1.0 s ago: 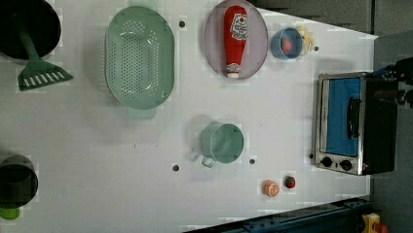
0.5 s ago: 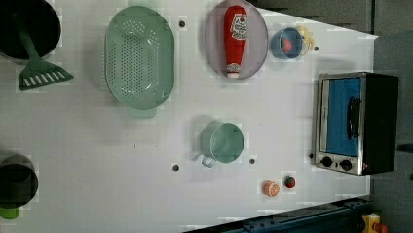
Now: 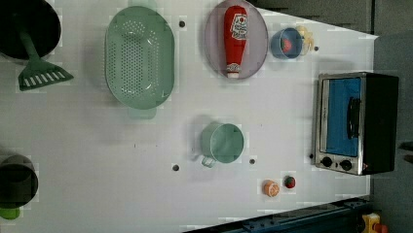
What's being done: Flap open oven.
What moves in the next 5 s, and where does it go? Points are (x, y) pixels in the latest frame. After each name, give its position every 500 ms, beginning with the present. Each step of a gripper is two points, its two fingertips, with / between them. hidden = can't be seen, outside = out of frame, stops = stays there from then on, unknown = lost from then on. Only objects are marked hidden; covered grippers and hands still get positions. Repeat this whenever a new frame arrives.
blue oven door with black handle: (343, 117) (343, 117) (343, 117) (343, 117) (343, 117) (343, 117) (343, 117) (338, 117) (329, 116) (321, 116) (308, 115)
black robot gripper: (404, 158)/(399, 146) (379, 149)/(377, 144) (375, 137)/(372, 133) (374, 123)/(374, 118) (367, 124)/(367, 120) (355, 127)/(355, 123) (353, 124)/(353, 121) (344, 122)/(344, 118) (330, 120)/(330, 116) (315, 118)/(315, 114) (297, 120)/(297, 115)

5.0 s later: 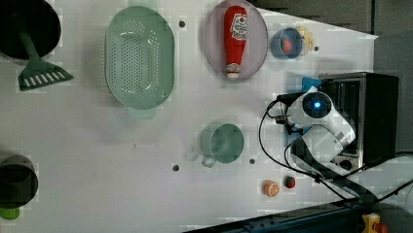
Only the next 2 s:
black robot gripper: (296, 120)/(296, 115) (298, 115)/(298, 111) (307, 107)/(307, 102) (338, 103)/(337, 98) (359, 100)/(357, 96)

